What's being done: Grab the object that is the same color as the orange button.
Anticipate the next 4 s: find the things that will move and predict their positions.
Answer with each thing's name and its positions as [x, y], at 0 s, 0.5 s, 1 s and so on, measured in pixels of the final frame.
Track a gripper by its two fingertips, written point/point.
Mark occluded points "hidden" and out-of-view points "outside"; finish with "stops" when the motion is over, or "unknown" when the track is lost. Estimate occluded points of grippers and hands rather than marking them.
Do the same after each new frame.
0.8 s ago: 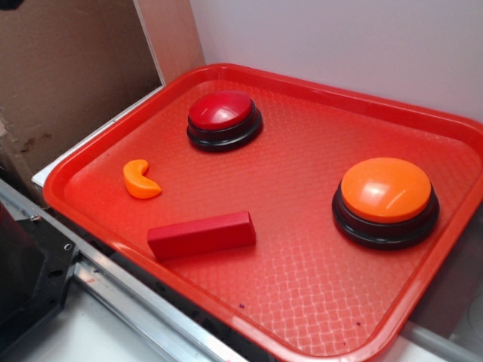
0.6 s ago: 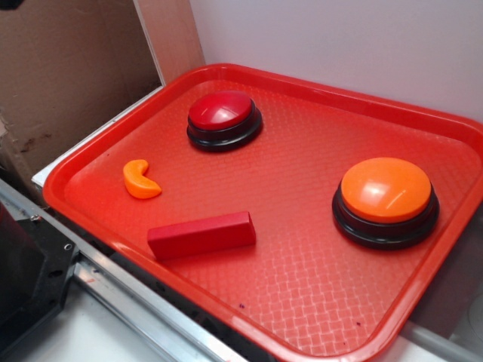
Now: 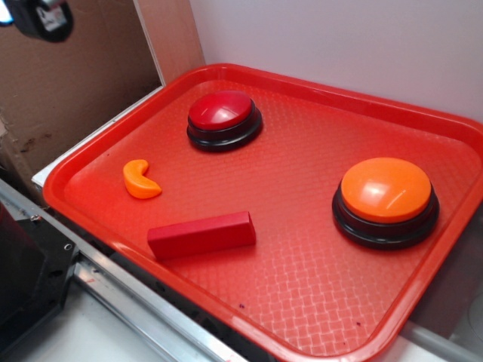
curved orange toy slice: [140, 180] [140, 180] [140, 180] [139, 181] [137, 181] [138, 182] [139, 182] [137, 130] [135, 78]
robot's right gripper: [16, 19]/[62, 30] [45, 82]/[105, 83] [60, 130]/[120, 126] [90, 159]/[145, 154] [112, 175]/[164, 172] [124, 177]/[164, 172] [129, 177]/[156, 174] [121, 152]/[150, 151] [140, 74]/[170, 73]

